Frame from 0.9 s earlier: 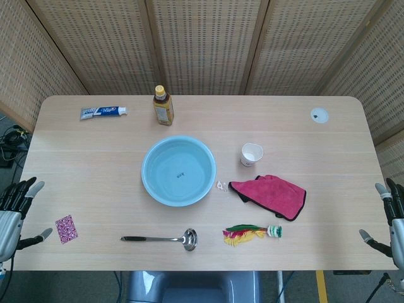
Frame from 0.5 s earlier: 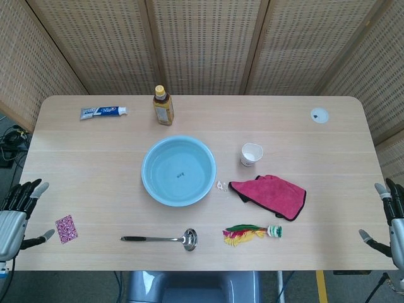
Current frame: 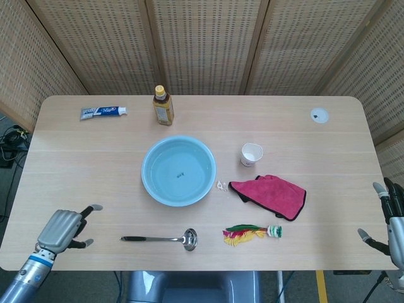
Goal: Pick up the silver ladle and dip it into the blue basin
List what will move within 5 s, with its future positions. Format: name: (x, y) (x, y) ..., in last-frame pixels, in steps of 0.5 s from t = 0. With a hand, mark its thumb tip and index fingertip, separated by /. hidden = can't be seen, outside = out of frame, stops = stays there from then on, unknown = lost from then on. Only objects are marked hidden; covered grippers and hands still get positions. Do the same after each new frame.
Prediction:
silver ladle with black handle: (160, 239) (160, 239) (160, 239) (160, 239) (160, 239) (160, 239) (158, 238) (151, 233) (146, 210) (145, 179) (154, 162)
left robot hand: (92, 240)/(102, 208) (122, 240)/(128, 227) (139, 241)/(144, 233) (145, 242)/(150, 235) (147, 241)/(151, 235) (147, 238)/(151, 233) (146, 235)/(149, 230) (138, 230)/(141, 225) (132, 206)/(134, 201) (128, 176)/(131, 170) (139, 158)/(141, 153)
right robot hand: (359, 229)/(374, 183) (358, 229)/(372, 182) (356, 229)/(370, 182) (355, 229)/(368, 182) (355, 229)/(368, 182) (355, 229)/(368, 182) (355, 229)/(368, 182) (354, 229)/(367, 182) (357, 227)/(370, 181) (362, 225)/(379, 180) (370, 224)/(389, 178)

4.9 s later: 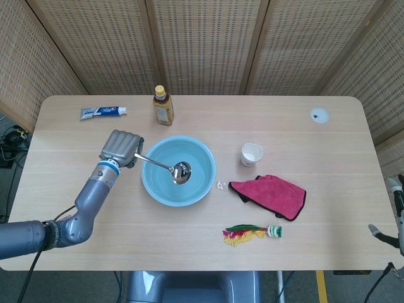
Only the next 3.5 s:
silver ladle with black handle: (152, 162) (160, 162) (163, 165) (168, 166) (170, 164) (170, 158) (162, 156) (156, 153)
left robot hand: (136, 158)/(139, 153) (147, 161)/(150, 155) (153, 163)/(156, 158) (158, 164)/(161, 159) (162, 163)/(165, 157) (161, 158)/(163, 152) (153, 155)/(155, 149) (146, 152)/(148, 146)
right robot hand: (369, 225)/(388, 179) (372, 223)/(393, 177) (373, 223)/(395, 177) (375, 221)/(398, 176) (377, 220)/(400, 174) (374, 220)/(396, 175) (372, 220)/(392, 175) (370, 220)/(389, 174)

